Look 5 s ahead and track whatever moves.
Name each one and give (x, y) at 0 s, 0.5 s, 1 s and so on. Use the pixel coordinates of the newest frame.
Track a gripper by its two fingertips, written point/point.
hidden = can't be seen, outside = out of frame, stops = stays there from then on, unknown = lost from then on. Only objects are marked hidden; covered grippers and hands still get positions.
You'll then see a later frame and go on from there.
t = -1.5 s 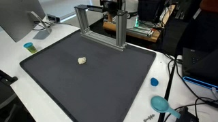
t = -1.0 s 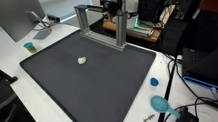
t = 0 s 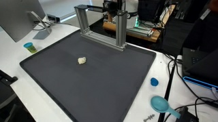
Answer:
gripper: outside outside outside outside/(112, 0) outside/(113, 2) (103, 3)/(113, 5) (104, 3)/(113, 5) (104, 4)/(111, 6) stops

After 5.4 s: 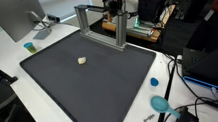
wooden roller with black grip block: (110, 17) (107, 17) (105, 16) (102, 16) (95, 18) (88, 20) (88, 24) (82, 34) (79, 41) (80, 47) (81, 48)
gripper: (104, 1)/(113, 5) (105, 2)/(111, 4) (105, 3)/(111, 4) outside/(102, 1) outside/(89, 1) (83, 1)/(88, 3) (83, 7)/(88, 9) (77, 19)/(81, 22) (74, 24)/(77, 27) (77, 32)/(78, 36) (78, 33)/(79, 36)

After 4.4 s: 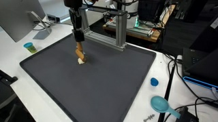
wooden roller with black grip block: (80, 47) (81, 48) (81, 49) (82, 50) (80, 52) (76, 53) (77, 54) (78, 54) (80, 47) (82, 40) (83, 34)
gripper: (76, 32)/(78, 35) (78, 33)/(79, 36) (78, 35)/(80, 38) (79, 36)/(80, 39) (77, 37)/(78, 41) (72, 39)/(73, 43) (71, 40)/(72, 44) (74, 39)/(76, 43) (77, 38)/(78, 42) (76, 37)/(78, 41) (78, 15)/(83, 17)

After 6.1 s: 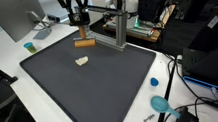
wooden roller with black grip block: (82, 32) (78, 35) (78, 38) (78, 43) (78, 48) (78, 50) (77, 50) (75, 49) (73, 49) (71, 39) (82, 29)
gripper: (73, 18)/(82, 17) (68, 23)/(77, 21) (69, 27)/(77, 25) (66, 37)/(74, 36) (70, 40)/(77, 39) (70, 41)/(78, 40) (72, 45)/(79, 42) (71, 45)/(78, 42) (66, 40)/(72, 38) (63, 31)/(70, 30) (73, 13)/(81, 13)

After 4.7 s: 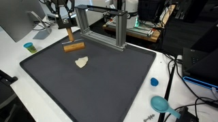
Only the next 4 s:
wooden roller with black grip block: (71, 35) (87, 26) (106, 18) (105, 18) (96, 16) (99, 18) (103, 17) (106, 17) (109, 17)
gripper: (62, 22)/(71, 21) (81, 12)/(89, 12) (99, 2)/(108, 1) (100, 0)/(108, 0) outside/(98, 1) (95, 2)/(100, 4) (99, 3)/(105, 4) (105, 2)/(111, 3) (105, 1)/(113, 2)

